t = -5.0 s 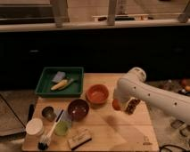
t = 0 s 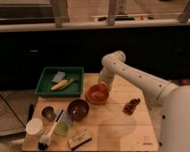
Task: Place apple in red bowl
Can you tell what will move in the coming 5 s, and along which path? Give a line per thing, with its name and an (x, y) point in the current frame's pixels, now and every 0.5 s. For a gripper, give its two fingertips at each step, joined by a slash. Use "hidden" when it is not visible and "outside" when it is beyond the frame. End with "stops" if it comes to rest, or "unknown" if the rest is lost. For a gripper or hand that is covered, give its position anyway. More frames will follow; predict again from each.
red-yellow apple: (103, 88) (103, 88) (103, 88) (104, 88) (104, 88) (104, 88) (105, 89) (105, 89) (107, 89) (108, 89) (104, 88)
robot's right gripper: (102, 87)/(101, 87) (102, 88)/(101, 87) (102, 88)/(100, 87) (101, 88)/(100, 88) (101, 89)/(100, 88) (101, 89)/(100, 89) (102, 89)/(101, 89) (104, 90)/(102, 88) (105, 89)/(103, 88) (106, 89)/(104, 88) (103, 88)/(102, 88)

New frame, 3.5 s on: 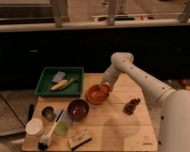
red-yellow apple: (105, 89) (107, 89) (108, 89) (104, 88) (103, 88) (102, 89) (99, 89) (97, 95) (99, 96) stops
robot's right gripper: (104, 90)/(102, 88) (105, 89)/(103, 88) (106, 89)/(104, 88) (103, 88)/(102, 88) (101, 89)/(99, 88) (105, 91)/(94, 87) (108, 92)/(91, 86) (107, 93)/(90, 86) (107, 92)/(91, 85) stops

